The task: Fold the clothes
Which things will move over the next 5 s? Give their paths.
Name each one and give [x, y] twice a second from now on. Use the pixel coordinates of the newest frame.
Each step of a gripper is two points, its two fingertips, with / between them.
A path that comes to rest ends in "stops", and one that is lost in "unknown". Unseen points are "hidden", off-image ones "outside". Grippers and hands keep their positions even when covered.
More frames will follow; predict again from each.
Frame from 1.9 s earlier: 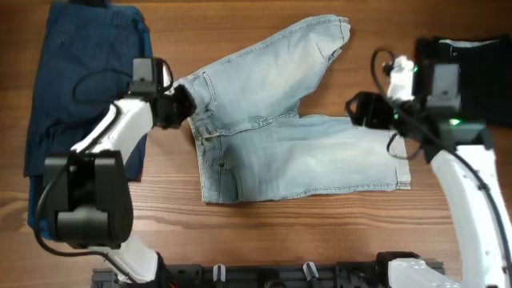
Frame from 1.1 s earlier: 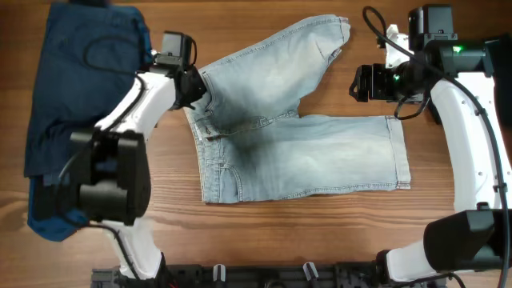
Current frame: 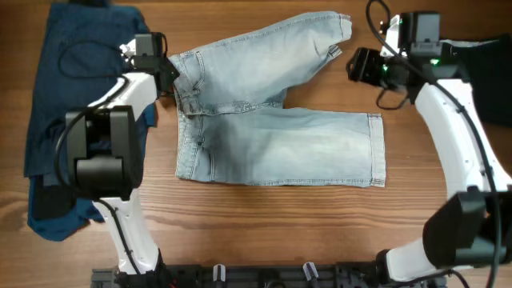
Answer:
robot's left gripper: [159, 76]/[164, 73] [186, 74]/[190, 72] [199, 74]/[203, 72] [199, 75]/[203, 74] [193, 84]/[200, 81] [158, 144]/[191, 129] [172, 186]/[195, 169] [179, 170]/[202, 159] [187, 161]/[188, 161] [171, 160]/[172, 160] [171, 165]/[172, 164]
robot's right gripper: [347, 62]/[372, 70] [318, 64]/[334, 73] [321, 59]/[328, 62] [355, 75]/[356, 76] [360, 82]/[394, 97] [363, 122]/[401, 141] [359, 164]/[392, 184] [354, 173]/[385, 192] [353, 168]/[381, 186] [346, 182]/[369, 199] [346, 178]/[357, 191]

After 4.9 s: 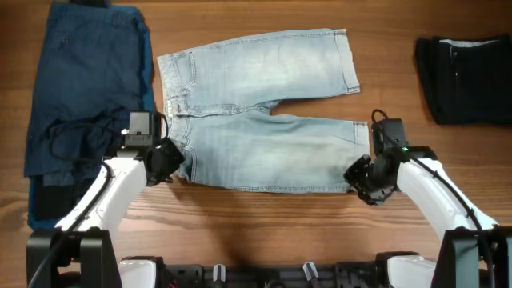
light blue denim shorts: [262, 112] [261, 114] [254, 118] [249, 117] [252, 93] [250, 92] [248, 92] [246, 92] [247, 92] [247, 91] [243, 87]
robot's left gripper: [171, 164]/[172, 163] [171, 169]/[172, 169] [163, 187]/[164, 186] [164, 165]/[165, 164] [164, 118]/[165, 117] [159, 114]/[160, 113] [155, 119]/[156, 118] [151, 122]/[152, 121] [154, 124]/[155, 123] [157, 117]/[157, 116] [137, 99]/[162, 71]
robot's right gripper: [347, 181]/[358, 194] [353, 186]/[353, 186] [365, 183]/[366, 184] [359, 130]/[360, 130] [352, 69]/[353, 69] [332, 77]/[332, 77] [340, 73]/[341, 74] [352, 89]/[352, 90] [354, 104]/[355, 105] [341, 94]/[342, 94] [308, 39]/[338, 53]

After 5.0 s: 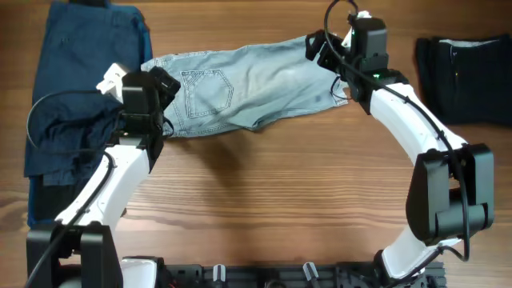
light blue denim shorts: [243, 87] [243, 87] [242, 87] [243, 88] [246, 90] [248, 90] [248, 90] [247, 90] [263, 93] [283, 96] [293, 98]
robot's left gripper: [137, 99]/[162, 71] [150, 127]/[168, 110] [153, 125]/[165, 113] [155, 125]/[163, 117] [155, 125]/[163, 117] stops
robot's right gripper: [308, 39]/[338, 53] [317, 82]/[333, 89] [307, 93]/[318, 100] [314, 99]/[314, 99] [332, 126]/[332, 126] [333, 87]/[354, 99] [333, 93]/[351, 101] [336, 96]/[348, 101] [349, 103]/[350, 103] [386, 84]/[387, 85] [342, 86]/[342, 86]

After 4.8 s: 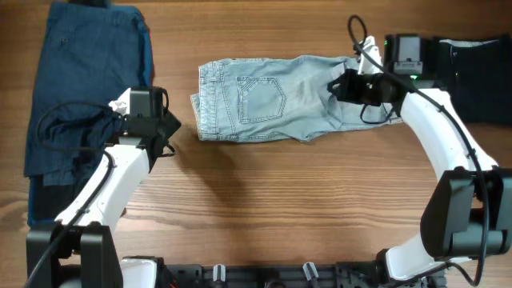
light blue denim shorts: [292, 98] [293, 98] [294, 98] [294, 98] [294, 98] [296, 99] [298, 101] [293, 101] [257, 100] [232, 98] [228, 99]
robot's right gripper: [331, 87]/[332, 87] [366, 81]/[366, 81] [388, 97]/[411, 110] [402, 59]/[431, 69] [379, 85]/[403, 94] [364, 91]/[382, 92] [386, 101]/[388, 101] [351, 85]/[353, 86] [264, 84]/[266, 84] [242, 76]/[244, 76] [203, 83]/[214, 82]

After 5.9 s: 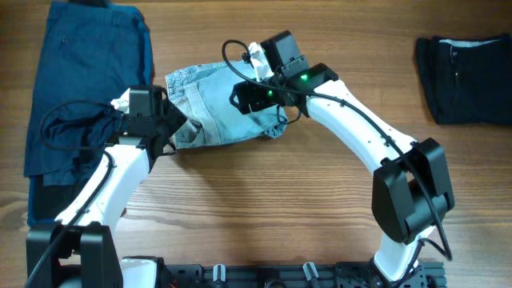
robot's left gripper: [155, 130]/[175, 111] [177, 114]/[196, 103] [188, 106]/[200, 98] [199, 102]/[200, 102] [194, 69]/[194, 69] [166, 94]/[198, 77] [182, 110]/[201, 100] [190, 113]/[197, 109] [188, 121]/[188, 121] [163, 138]/[188, 123] [180, 109]/[199, 95]
robot's right gripper: [231, 102]/[258, 92] [275, 79]/[303, 76] [276, 80]/[304, 76] [277, 82]/[304, 79] [277, 82]/[304, 79] [277, 82]/[304, 78] [276, 81]/[304, 78] [276, 81]/[304, 78] [276, 81]/[304, 78] [276, 86]/[282, 85] [259, 125]/[259, 125]

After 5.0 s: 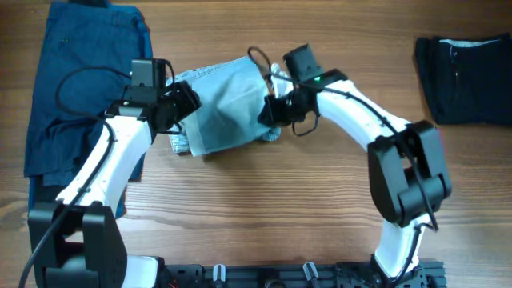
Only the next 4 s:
light blue denim shorts: [224, 107] [224, 107] [224, 107] [223, 107] [219, 110] [217, 111] [230, 107] [262, 97] [291, 88]
robot's left gripper: [178, 109]/[198, 96] [190, 110]/[209, 98] [201, 117]/[201, 117] [201, 120]/[208, 116] [191, 119]/[208, 108] [135, 100]/[153, 81] [128, 106]/[145, 86] stops
robot's right gripper: [259, 123]/[259, 123] [255, 122]/[260, 122] [255, 94]/[270, 92] [264, 89]/[284, 87] [278, 80]/[297, 82] [249, 110]/[250, 110] [250, 134]/[251, 134] [305, 82]/[310, 82] [299, 53]/[329, 56]

